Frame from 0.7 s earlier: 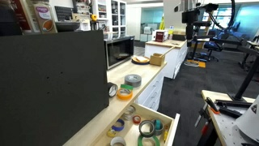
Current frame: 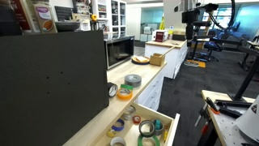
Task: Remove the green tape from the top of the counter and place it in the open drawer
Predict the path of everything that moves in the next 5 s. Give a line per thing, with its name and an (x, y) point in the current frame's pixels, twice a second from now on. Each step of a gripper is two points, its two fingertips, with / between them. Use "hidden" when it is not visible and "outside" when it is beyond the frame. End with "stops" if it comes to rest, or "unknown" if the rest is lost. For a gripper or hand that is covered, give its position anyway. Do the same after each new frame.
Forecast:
gripper: (189, 42)/(189, 46) (183, 44)/(183, 49) (164, 54)/(164, 60) (157, 61)/(157, 67) (157, 62)/(157, 68) (148, 74)/(148, 81) (139, 81)/(139, 88) (131, 80)/(131, 86) (127, 81)/(127, 87) (126, 84)/(126, 90) (127, 86)/(127, 89)

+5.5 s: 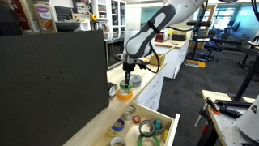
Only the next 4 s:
green tape roll: (126, 85) (128, 80) (134, 78) (146, 89) (151, 102) (152, 111) (153, 119) (154, 132) (154, 133)
gripper: (126, 87)/(126, 87) (127, 82)/(127, 82) (135, 79)/(135, 80) (147, 92)/(148, 93) (155, 106)/(155, 107) (156, 116)/(157, 117) (155, 121)/(156, 122) (152, 118)/(156, 124) (147, 106)/(153, 116)

